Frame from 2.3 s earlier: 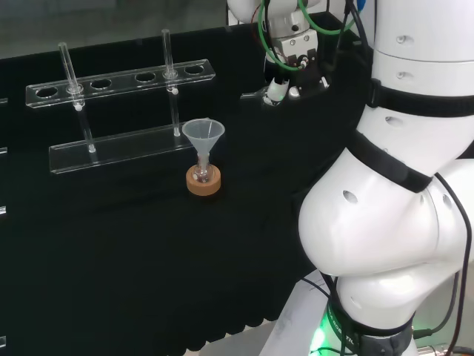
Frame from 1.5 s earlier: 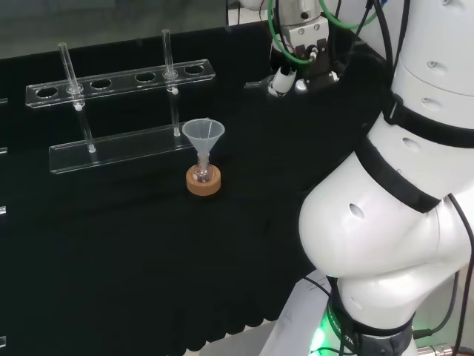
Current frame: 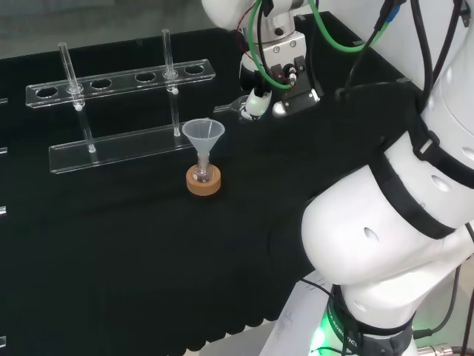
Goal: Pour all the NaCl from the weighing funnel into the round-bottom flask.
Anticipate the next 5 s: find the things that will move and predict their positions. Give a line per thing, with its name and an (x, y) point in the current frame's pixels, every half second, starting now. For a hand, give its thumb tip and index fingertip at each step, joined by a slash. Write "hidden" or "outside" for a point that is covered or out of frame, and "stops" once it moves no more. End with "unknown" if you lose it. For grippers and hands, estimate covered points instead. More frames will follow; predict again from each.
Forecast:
robot hand: (250, 116)/(247, 95) (246, 118)/(243, 96) (244, 119)/(240, 97) (244, 119)/(239, 98) (243, 119)/(238, 97) (242, 118)/(236, 96) (241, 116)/(234, 95) (241, 116)/(234, 95) stops

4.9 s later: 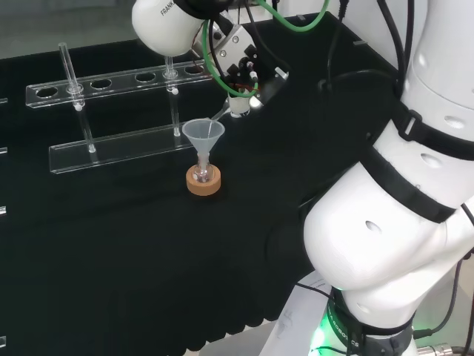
clear glass weighing funnel: (233, 105) (233, 105) (233, 104) (231, 104) (230, 103) (229, 103) (227, 104) (220, 105) stops
robot hand: (238, 114)/(231, 93) (238, 114)/(230, 93) (238, 115)/(230, 93) (237, 114)/(228, 93) (235, 113)/(227, 92) (235, 112)/(226, 92) (233, 113)/(224, 93) (225, 116)/(217, 94) stops

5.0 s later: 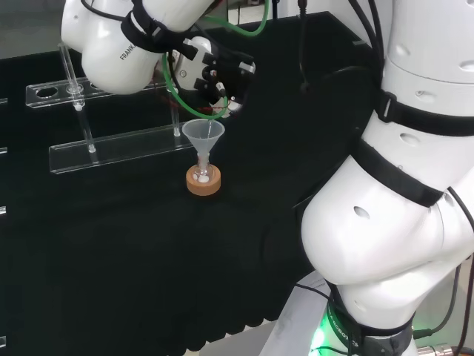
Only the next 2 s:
clear glass weighing funnel: (218, 106) (217, 106) (216, 105) (215, 102) (213, 97)
robot hand: (224, 116)/(215, 96) (222, 117)/(214, 95) (221, 118)/(214, 95) (220, 114)/(213, 92) (220, 107)/(212, 86)

